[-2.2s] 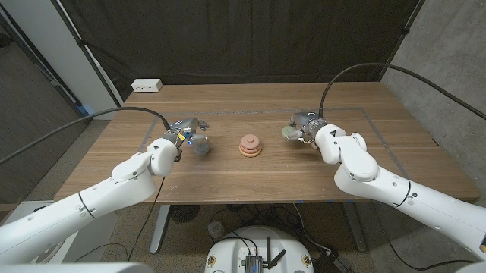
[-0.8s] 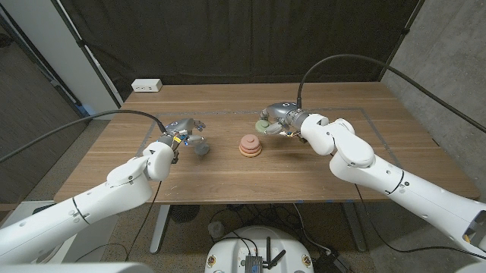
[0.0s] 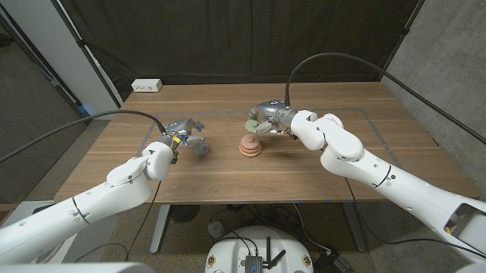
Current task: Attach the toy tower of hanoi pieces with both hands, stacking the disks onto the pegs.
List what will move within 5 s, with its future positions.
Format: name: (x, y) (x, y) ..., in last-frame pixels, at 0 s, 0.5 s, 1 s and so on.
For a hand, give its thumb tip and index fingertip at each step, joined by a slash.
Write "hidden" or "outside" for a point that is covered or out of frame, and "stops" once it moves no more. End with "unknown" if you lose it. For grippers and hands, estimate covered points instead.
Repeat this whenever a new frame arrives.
green disk: (252, 126) (250, 127) (249, 130) (248, 132) (248, 134) (248, 136) (249, 138) stops
right hand: (254, 131)/(251, 118) (252, 132)/(249, 119) (251, 134)/(248, 122) (250, 137)/(248, 125) (250, 139)/(247, 126) (249, 141)/(247, 128) (250, 143)/(247, 130) stops

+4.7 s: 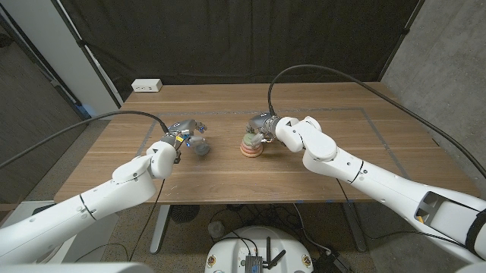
right hand: (253, 145)/(249, 132) (253, 145)/(250, 132) (253, 144)/(251, 131) (254, 143)/(252, 130) (257, 142)/(254, 128) (261, 139)/(261, 124) (267, 134)/(267, 121) (274, 131)/(275, 117) (281, 129)/(282, 115) (287, 127)/(289, 114) (293, 128)/(294, 114)

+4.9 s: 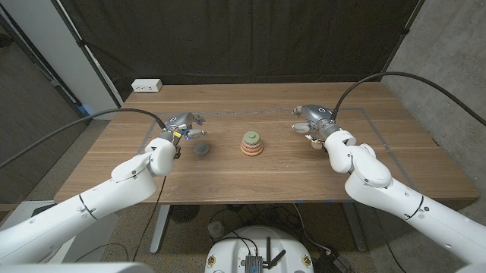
left hand: (205, 132)/(204, 120) (204, 132)/(203, 119) (204, 132)/(203, 120) (203, 134)/(202, 121) (200, 138)/(201, 123) (197, 141)/(200, 124) (197, 143)/(202, 126) (197, 148)/(203, 130) (198, 152)/(204, 133) (199, 155)/(205, 136) (199, 156)/(205, 137)
right hand: (292, 127)/(293, 114) (297, 130)/(298, 115) (301, 132)/(302, 117) (301, 133)/(302, 118) (300, 133)/(301, 118) (299, 133)/(301, 118) (298, 133)/(299, 118) (297, 133)/(298, 118) stops

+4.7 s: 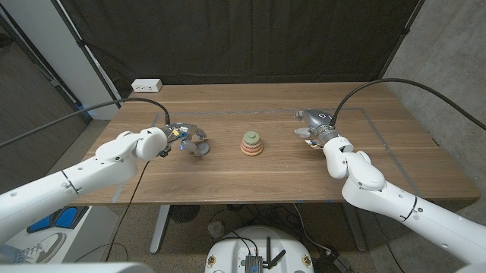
gray disk: (202, 149) (202, 149) (202, 149) (202, 149) (202, 149) (203, 150) (203, 151) (203, 148) (203, 145) (203, 141) (201, 138)
left hand: (199, 155)/(205, 136) (200, 156)/(205, 138) (200, 156)/(206, 139) (200, 156)/(205, 141) (200, 157)/(205, 142) (200, 158)/(204, 142) (200, 158)/(204, 143) (199, 155)/(204, 141) (199, 152)/(204, 137) (198, 149)/(204, 134) (196, 145)/(203, 132)

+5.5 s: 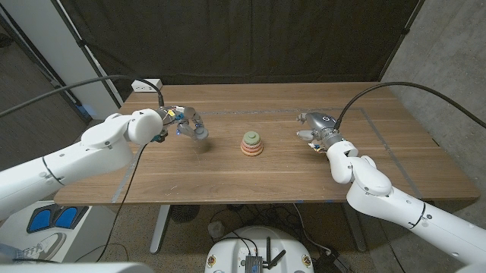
gray disk: (200, 133) (203, 130) (207, 128) (214, 125) (221, 123) (229, 122) (236, 122) (243, 124) (248, 127) (250, 130) (251, 132)
left hand: (195, 139)/(202, 127) (197, 135)/(204, 124) (202, 133)/(209, 122) (208, 130)/(215, 119) (216, 129)/(222, 117) (222, 127)/(230, 115) (229, 127)/(238, 115) (236, 128)/(245, 117) (241, 130)/(250, 120) (243, 133)/(252, 123) (245, 134)/(254, 125)
right hand: (296, 134)/(298, 119) (297, 134)/(298, 119) (297, 133)/(298, 118) (298, 133)/(300, 119) (299, 133)/(301, 120) (301, 134)/(303, 120) (302, 133)/(305, 120) (305, 133)/(307, 120) stops

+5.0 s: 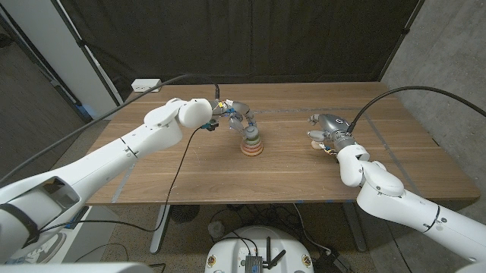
left hand: (245, 134)/(254, 125) (245, 136)/(254, 127) (246, 136)/(256, 127) (247, 136)/(257, 127) (247, 137)/(257, 127) (246, 139)/(256, 125) (243, 139)/(252, 123) (238, 139)/(245, 122) (231, 138)/(237, 122) (224, 138)/(229, 122) (218, 137)/(221, 122)

